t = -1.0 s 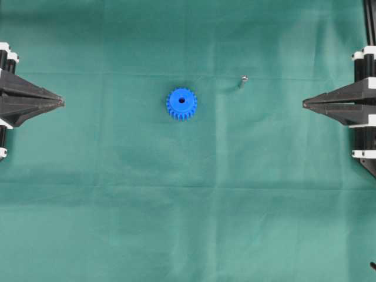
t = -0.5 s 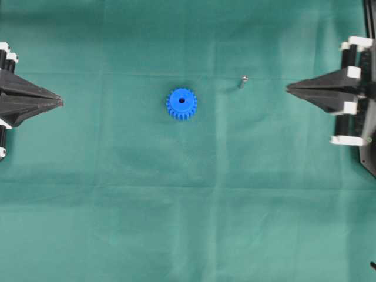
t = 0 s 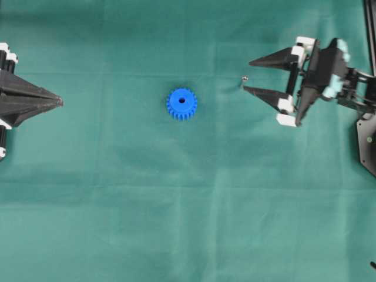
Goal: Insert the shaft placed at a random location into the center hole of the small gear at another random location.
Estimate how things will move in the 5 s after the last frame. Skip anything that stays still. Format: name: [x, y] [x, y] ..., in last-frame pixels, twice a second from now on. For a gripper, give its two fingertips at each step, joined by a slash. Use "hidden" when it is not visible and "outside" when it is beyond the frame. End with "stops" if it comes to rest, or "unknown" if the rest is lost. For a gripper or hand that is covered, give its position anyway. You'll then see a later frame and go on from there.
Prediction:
small metal shaft: [243, 82] [243, 82] [243, 82] [244, 83] [241, 81] [237, 78] [218, 81] [194, 87] [184, 93] [184, 94] [183, 91]
robot's right gripper: [247, 89]/[256, 60] [237, 91]/[247, 68] [240, 83]/[244, 73] [240, 83]/[244, 74] [244, 75]/[248, 66] [243, 73]/[246, 64] [204, 84]/[207, 75] [177, 88]/[180, 78] [177, 92]/[180, 83] [177, 94]/[180, 84] [177, 87]/[180, 77]

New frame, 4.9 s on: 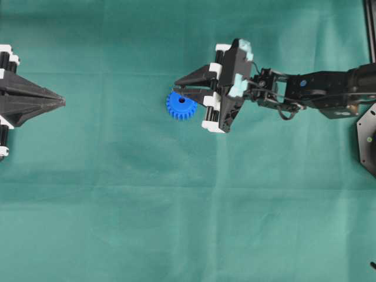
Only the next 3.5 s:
small metal shaft: [183, 90] [183, 93] [181, 97] [182, 100] stops
robot's right gripper: [177, 89]/[179, 79] [177, 90]/[179, 80] [174, 97]/[177, 87] [175, 100]/[178, 91] [176, 101]/[178, 92] [173, 109]/[181, 82] [172, 105]/[181, 73] [185, 106]/[194, 72]

